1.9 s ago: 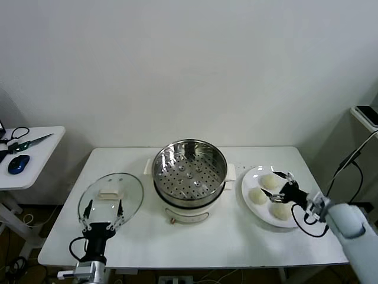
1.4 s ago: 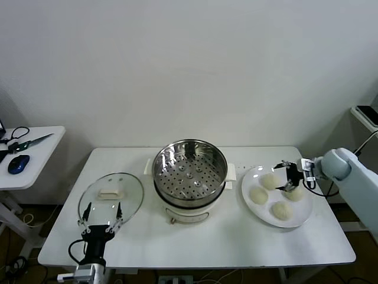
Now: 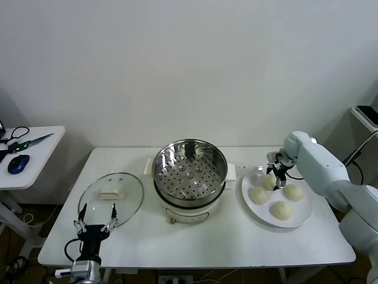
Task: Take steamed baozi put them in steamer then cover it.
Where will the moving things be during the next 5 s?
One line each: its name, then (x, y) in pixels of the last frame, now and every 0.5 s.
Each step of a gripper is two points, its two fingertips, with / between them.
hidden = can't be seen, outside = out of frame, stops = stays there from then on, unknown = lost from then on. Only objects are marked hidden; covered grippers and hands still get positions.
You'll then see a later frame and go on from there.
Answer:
white baozi: (270, 181) (269, 178) (263, 160) (230, 133) (196, 143) (191, 153) (189, 159) stops
robot's left gripper: (86, 203)/(114, 203) (86, 204)/(114, 204) (86, 205)/(114, 205) (86, 205)/(114, 205) (84, 206)/(113, 206) (85, 207)/(113, 207) (85, 208)/(113, 207) (87, 206)/(115, 206) (84, 207)/(113, 207) (79, 211)/(108, 211) (76, 212)/(105, 212)
robot's right gripper: (269, 176)/(276, 192) (270, 175)/(276, 189) (255, 147)/(264, 160) (209, 128)/(225, 137) (186, 148)/(203, 149) (182, 161)/(200, 160) (181, 158)/(202, 158) (199, 141)/(218, 150) (246, 153)/(255, 173) (261, 178)/(267, 198) (259, 186)/(264, 205)

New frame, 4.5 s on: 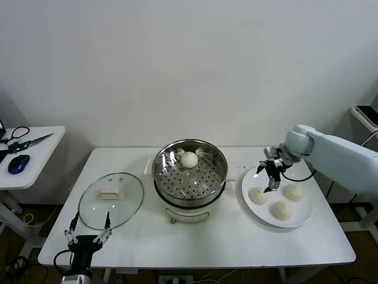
white baozi: (258, 195) (258, 195) (258, 195) (253, 175) (233, 148) (197, 146) (178, 167) (177, 177) stops
robot's left gripper: (79, 211)/(108, 211) (76, 212)/(105, 212) (76, 213)/(106, 212) (79, 212)/(108, 212) (86, 209)/(115, 209) stops
robot's right gripper: (261, 178)/(267, 198) (259, 186)/(264, 205) (258, 189)/(262, 204) (256, 169)/(259, 184) (227, 131)/(230, 148) (188, 144)/(191, 160) (178, 166)/(182, 182) (176, 171)/(179, 188) (179, 164)/(183, 183) (213, 151)/(219, 172) (265, 173)/(272, 194)

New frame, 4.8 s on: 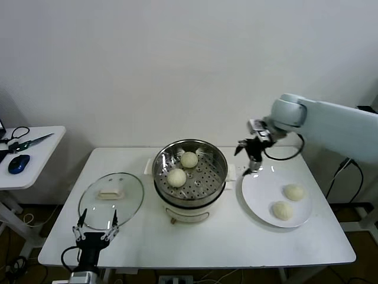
white baozi: (282, 210) (282, 210) (282, 210) (276, 201) (261, 178) (246, 156) (231, 156) (214, 171) (198, 186) (194, 189) (194, 189)
robot's right gripper: (247, 161)/(254, 182) (279, 188)/(287, 209) (282, 200)/(290, 221) (280, 203)/(287, 220) (275, 187)/(283, 203) (245, 148)/(262, 158) (199, 159)/(218, 161) (188, 187)/(207, 186) (185, 190)/(208, 188) (190, 163)/(212, 169) (233, 138)/(242, 157)

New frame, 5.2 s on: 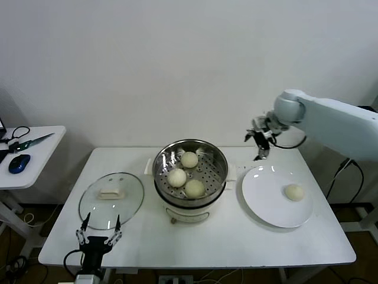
white baozi: (294, 192) (294, 192) (294, 192) (294, 192) (295, 189) (262, 165) (229, 140) (209, 157) (208, 169) stops
robot's left gripper: (90, 212)/(118, 214) (90, 214)/(118, 216) (90, 216)/(118, 218) (90, 217)/(119, 219) (92, 217)/(120, 219) (97, 213)/(124, 216) (101, 211)/(129, 213) (99, 208)/(128, 210) (98, 208)/(126, 210) (97, 207)/(125, 209) (95, 206)/(123, 208)
robot's right gripper: (254, 146)/(262, 165) (284, 172)/(290, 191) (291, 183)/(297, 202) (294, 186)/(300, 204) (294, 183)/(299, 198) (268, 147)/(272, 162) (226, 136)/(230, 152) (209, 152)/(213, 168) (208, 161)/(213, 178) (205, 157)/(211, 176) (202, 140)/(205, 161)

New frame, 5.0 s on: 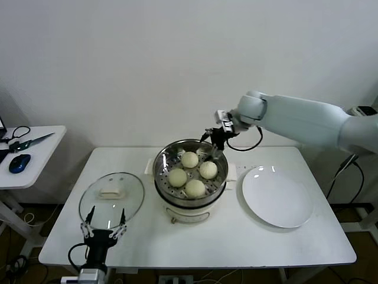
glass lid with white handle: (111, 201) (111, 201) (111, 201) (111, 201) (111, 201) (111, 201) (111, 201) (110, 199) (107, 197) (95, 190) (88, 181)
robot's left gripper: (95, 206)/(123, 208) (89, 201)/(118, 203) (82, 195)/(110, 202) (91, 190)/(106, 204) (106, 187)/(111, 201) (110, 180)/(112, 194) (109, 173)/(112, 187) (110, 176)/(111, 184) (110, 179)/(110, 180) (93, 171)/(94, 172) (85, 156)/(85, 158)
robot's right gripper: (202, 140)/(205, 161) (216, 120)/(208, 140) (243, 124)/(227, 137) (271, 151)/(252, 159) (285, 172)/(265, 179) (286, 179)/(266, 185) (287, 183)/(267, 189) (286, 185)/(266, 191) (286, 185)/(266, 191) (285, 184)/(265, 190) (283, 183)/(264, 189)

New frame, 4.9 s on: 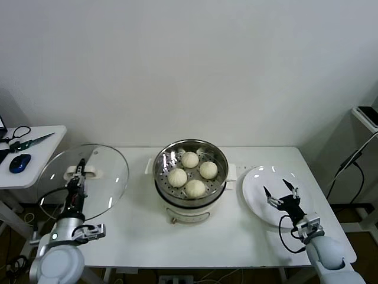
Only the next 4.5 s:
glass lid with white handle: (83, 183) (121, 166) (164, 163) (186, 166) (189, 168) stops
robot's left gripper: (83, 158)/(84, 160) (119, 142)/(120, 143) (161, 137)/(162, 139) (189, 142)/(189, 144) (189, 144)/(190, 146) (190, 145)/(191, 147) (192, 146)/(192, 148) (190, 146)/(190, 152) (184, 143)/(186, 159) (152, 148)/(162, 166)
robot's right gripper: (283, 183)/(264, 190) (282, 181)/(263, 188) (287, 183)/(268, 190) (289, 183)/(269, 190) stops

